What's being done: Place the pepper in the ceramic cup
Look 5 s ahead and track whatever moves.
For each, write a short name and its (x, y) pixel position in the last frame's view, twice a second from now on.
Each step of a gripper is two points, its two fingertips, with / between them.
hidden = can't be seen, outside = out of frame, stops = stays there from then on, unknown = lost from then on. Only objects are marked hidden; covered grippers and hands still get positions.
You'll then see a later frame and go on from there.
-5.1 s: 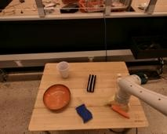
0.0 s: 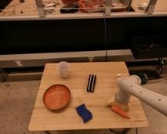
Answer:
robot's right gripper: (125, 111)/(108, 107) (125, 111)/(108, 107) (125, 111)/(108, 107) (125, 111)/(108, 107) (125, 111)/(107, 108) (125, 111)/(108, 108) (125, 111)/(108, 108) (125, 111)/(108, 108) (125, 110)/(107, 107) (125, 108)/(107, 106) (125, 107)/(108, 114)

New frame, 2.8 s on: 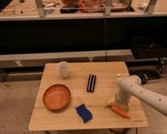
robot's right gripper: (125, 111)/(108, 108) (125, 111)/(108, 108) (125, 111)/(107, 108) (126, 108)/(107, 106) (125, 108)/(108, 111) (124, 108)/(109, 116) (124, 108)/(109, 117) (124, 108)/(109, 116) (124, 108)/(110, 116) stops

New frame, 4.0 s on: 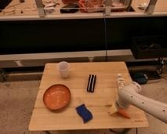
robot's right gripper: (124, 108)/(110, 116) (124, 108)/(110, 116) (125, 108)/(111, 116) (123, 109)/(112, 115) (120, 110)/(114, 113) (119, 110)/(114, 113) (122, 108)/(111, 114) (124, 107)/(110, 114) stops

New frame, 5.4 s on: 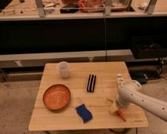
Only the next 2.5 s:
robot's right gripper: (124, 107)/(110, 115) (125, 107)/(111, 115) (130, 101)/(115, 110) (130, 99)/(115, 107) (125, 100)/(111, 109) (123, 101)/(109, 109)

